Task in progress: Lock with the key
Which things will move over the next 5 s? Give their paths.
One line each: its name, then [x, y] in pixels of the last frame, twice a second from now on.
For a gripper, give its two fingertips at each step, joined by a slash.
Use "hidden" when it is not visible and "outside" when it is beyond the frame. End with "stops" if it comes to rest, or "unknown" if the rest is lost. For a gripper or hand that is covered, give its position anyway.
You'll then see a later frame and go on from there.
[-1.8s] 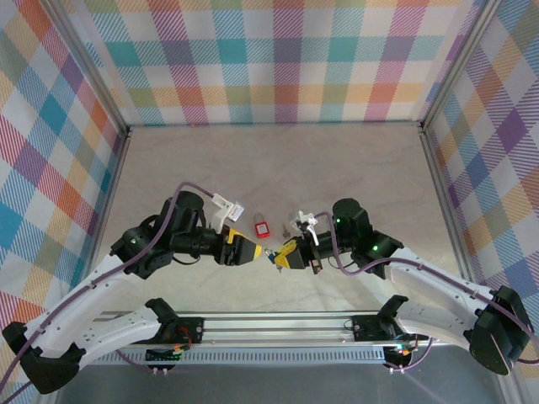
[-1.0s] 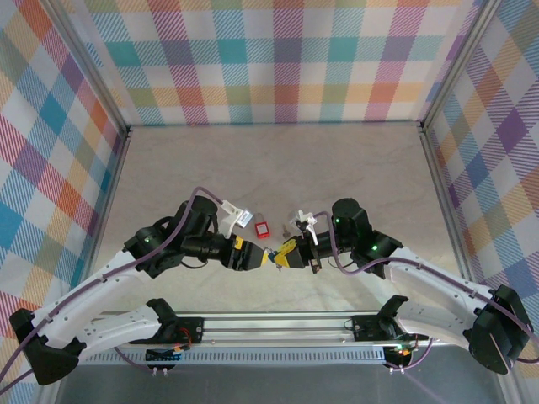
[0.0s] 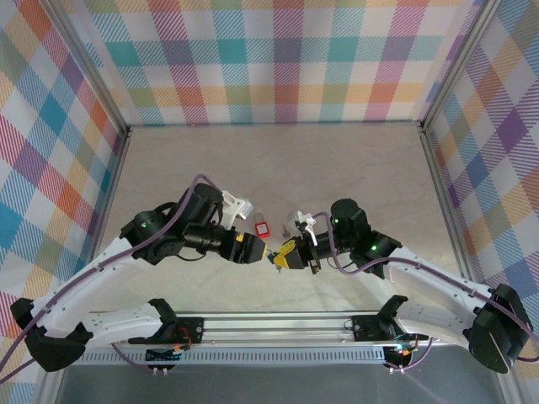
blue padlock: [271, 256] [269, 262] [269, 269] [269, 269] [269, 269] [269, 270] [269, 270] [271, 272] [273, 275] stops
blue padlock's silver keys: [279, 267] [277, 273] [277, 277] [277, 278] [277, 278] [278, 279] [278, 280] [279, 282] [281, 285] stops
robot's left gripper: [246, 243]/[265, 252] [249, 255]/[260, 271] [266, 255]/[273, 270] [267, 260]/[271, 273] [268, 264]/[271, 272] [267, 265]/[269, 271] [267, 268]/[267, 268] [268, 270]/[268, 270] [271, 272]/[271, 272] [273, 278]/[273, 278] [273, 276]/[274, 281]
robot's right gripper: [276, 260]/[276, 259] [274, 266]/[273, 265] [274, 273]/[273, 272] [274, 274]/[274, 273] [274, 274]/[274, 273] [274, 274]/[274, 273] [274, 274]/[274, 273] [275, 273]/[275, 272] [277, 275]/[276, 274] stops

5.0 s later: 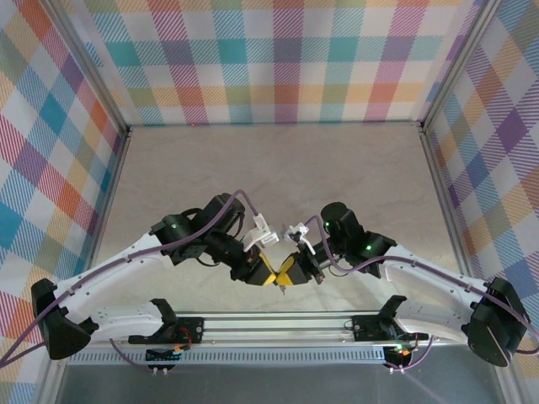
blue padlock: [275, 277] [272, 272] [269, 267] [267, 263] [266, 263] [267, 264] [269, 266] [271, 267] [273, 264] [275, 260] [275, 236]
blue padlock's silver keys: [282, 288] [279, 283] [277, 278] [275, 274] [275, 274] [275, 275] [277, 277] [279, 278] [281, 273] [283, 268] [285, 243]
robot's left gripper: [273, 276]/[274, 281] [263, 263]/[267, 272] [254, 252]/[259, 260] [257, 251]/[261, 259] [261, 255]/[262, 258] [263, 259]/[263, 259] [266, 265]/[266, 265] [268, 270]/[268, 270] [268, 264]/[268, 264] [271, 257]/[271, 257] [270, 234]/[270, 234]
robot's right gripper: [278, 279]/[278, 278] [273, 268]/[273, 267] [272, 265]/[271, 264] [271, 267]/[271, 266] [271, 267]/[271, 266] [271, 268]/[271, 267] [274, 270]/[274, 270] [275, 271]/[275, 270] [274, 267]/[274, 265] [278, 248]/[282, 227] [287, 255]/[294, 240]

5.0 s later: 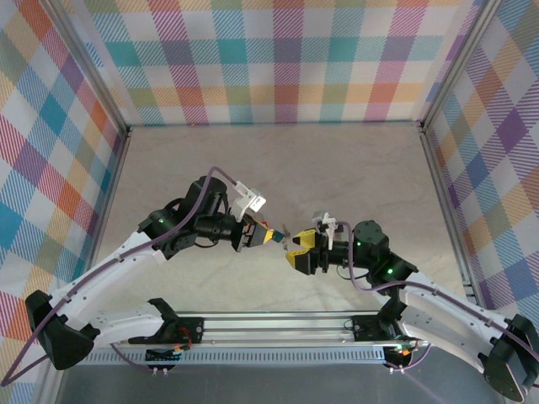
blue padlock: [275, 236] [277, 240] [278, 240] [276, 238] [273, 234] [262, 241] [244, 250] [233, 252] stops
blue padlock's silver keys: [285, 243] [286, 246] [286, 248] [287, 252] [294, 253] [304, 246] [292, 246] [255, 253] [243, 258] [241, 260] [240, 262]
robot's left gripper: [270, 234]/[270, 234] [272, 237]/[272, 237] [272, 237]/[272, 237] [272, 236]/[272, 237] [268, 230]/[268, 230] [258, 240]/[258, 240] [239, 244]/[239, 244] [227, 253]/[227, 253] [220, 254]/[230, 251] [206, 249]/[230, 242] [199, 245]/[225, 236]
robot's right gripper: [287, 255]/[293, 240] [284, 248]/[286, 240] [283, 249]/[284, 246] [285, 247]/[285, 247] [295, 255]/[295, 255] [306, 246]/[306, 246] [292, 240]/[292, 240] [255, 248]/[256, 248] [244, 257]/[244, 257] [241, 258]/[242, 257] [237, 257]/[242, 256]

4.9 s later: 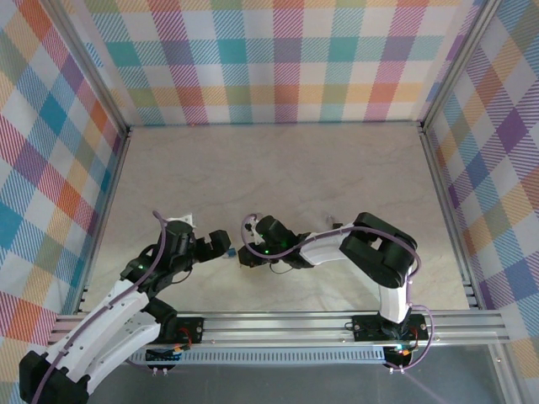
robot's left gripper: [200, 246]/[225, 238] [199, 242]/[224, 233] [207, 232]/[233, 224] [225, 226]/[252, 221] [230, 223]/[257, 219] [232, 222]/[259, 218] [231, 222]/[259, 218] [231, 222]/[258, 218] [231, 222]/[258, 218] [231, 224]/[258, 221] [239, 227]/[265, 222]
robot's right gripper: [239, 257]/[241, 257] [238, 255]/[252, 251] [283, 231]/[310, 225] [327, 231]/[355, 235] [331, 228]/[353, 233] [328, 221]/[348, 226] [333, 226]/[349, 230] [335, 226]/[349, 229] [336, 226]/[345, 228] [333, 222]/[339, 224] [328, 222]/[335, 224]

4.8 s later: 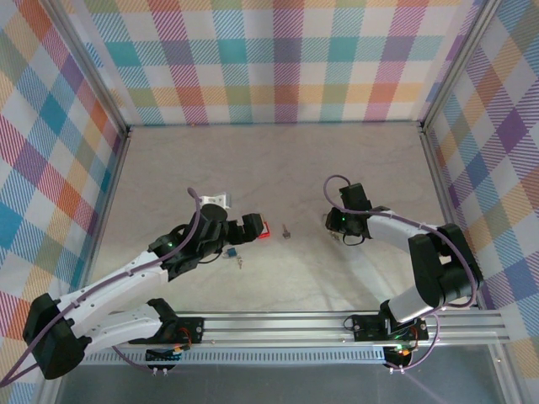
black padlock: [330, 222] hidden hidden hidden hidden hidden hidden hidden [320, 228] [313, 233] [307, 232]
black padlock's silver keys: [334, 236] [333, 236] [332, 236] [330, 237] [329, 236] [328, 235] [328, 235] [328, 235] [325, 239] [317, 247] [311, 248]
robot's left gripper: [232, 225]/[259, 221] [247, 231]/[273, 226] [250, 226]/[276, 222] [249, 226]/[275, 221] [248, 226]/[274, 221] [248, 225]/[273, 220] [246, 225]/[272, 220] [246, 224]/[272, 220] [249, 226]/[275, 221] [264, 222]/[290, 217] [281, 224]/[299, 217]
robot's right gripper: [330, 222]/[336, 224] [324, 221]/[335, 224] [324, 222]/[335, 225] [319, 225]/[331, 228] [320, 225]/[332, 227] [323, 226]/[330, 227] [319, 225]/[332, 227] [323, 225]/[330, 226] [320, 233]/[327, 234] [312, 235]/[318, 236] [306, 235]/[312, 235]

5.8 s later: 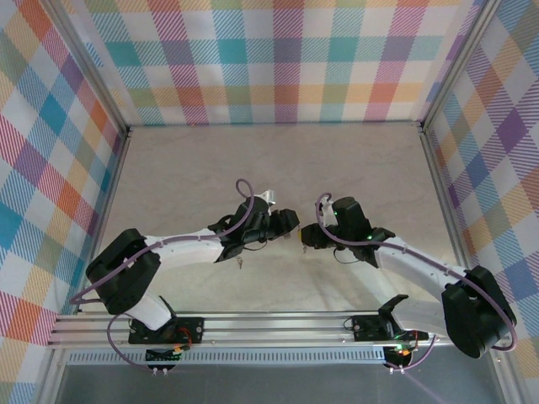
black padlock: [304, 233] [302, 233] [301, 233] [288, 230] [287, 233] [287, 235] [286, 235] stops
black padlock's silver keys: [305, 247] [303, 247] [303, 248] [287, 245] [290, 248] [293, 251] [291, 252] [289, 252] [286, 250] [283, 250] [282, 252]
robot's left gripper: [293, 223]/[299, 219] [296, 224]/[299, 223] [295, 225]/[296, 225] [286, 219]/[286, 219] [285, 222]/[285, 222] [282, 224]/[282, 224] [284, 224]/[284, 224] [283, 226]/[283, 226] [284, 223]/[284, 223] [284, 223]/[284, 223] [279, 223]/[288, 223]
robot's right gripper: [300, 235]/[306, 234] [300, 236]/[305, 236] [297, 236]/[306, 235] [297, 237]/[308, 234] [293, 241]/[299, 238] [292, 234]/[299, 232] [280, 245]/[288, 242] [281, 242]/[288, 239] [279, 243]/[285, 241] stops

